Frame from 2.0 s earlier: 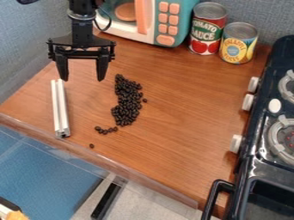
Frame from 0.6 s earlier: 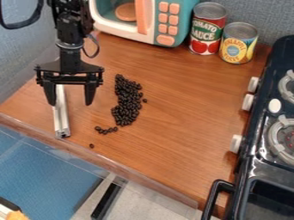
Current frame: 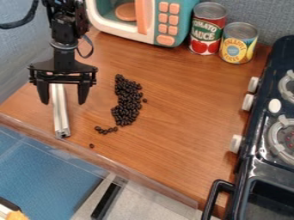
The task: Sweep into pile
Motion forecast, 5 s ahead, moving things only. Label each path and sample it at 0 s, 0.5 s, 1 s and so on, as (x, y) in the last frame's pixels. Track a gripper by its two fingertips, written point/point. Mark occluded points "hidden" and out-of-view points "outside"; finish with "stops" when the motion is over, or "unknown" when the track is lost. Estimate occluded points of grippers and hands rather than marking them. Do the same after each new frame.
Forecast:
silver metal bar: (60, 108) (60, 108) (57, 108) (55, 108) (56, 108) (56, 109) (66, 112) (81, 117) (88, 118) (99, 113) (107, 106)
black robot gripper: (45, 104)/(81, 104) (40, 110)/(75, 110) (43, 113)/(69, 113) (45, 115)/(64, 115) (45, 115)/(65, 115) (46, 116)/(66, 115) (56, 119)/(75, 118) (72, 125)/(90, 123) (79, 126)/(97, 124) (89, 121)/(107, 118) (99, 115)/(116, 110)

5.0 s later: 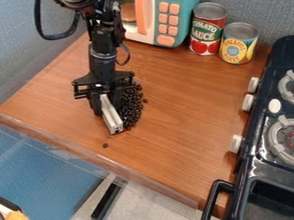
silver metal bar: (107, 106) (112, 102) (119, 98) (124, 104) (118, 108) (93, 104) (82, 104) (71, 92) (73, 96) (78, 104) (83, 112)
pile of dark beans: (129, 102) (132, 101) (136, 100) (139, 100) stops
black robot gripper: (99, 115)/(116, 110) (104, 111)/(121, 106) (112, 109)/(128, 103) (117, 115)/(134, 110) (111, 121)/(129, 116) (85, 118)/(105, 113) (73, 115)/(93, 112) (63, 103)/(82, 100) (64, 106)/(83, 103) (69, 113)/(88, 111) (73, 120)/(92, 118)

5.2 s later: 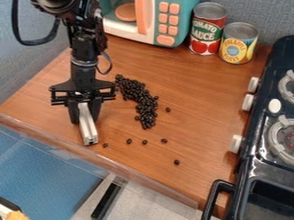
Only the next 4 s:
silver metal bar: (85, 115) (98, 117) (112, 120) (122, 124) (107, 120) (95, 122) (90, 128) (84, 120) (80, 112)
black robot gripper: (75, 123)/(94, 121) (89, 126)/(108, 122) (104, 129)/(123, 126) (113, 134)/(132, 130) (99, 133)/(119, 128) (88, 136)/(107, 128) (85, 142)/(102, 131) (79, 133)/(95, 123) (70, 126)/(93, 116)

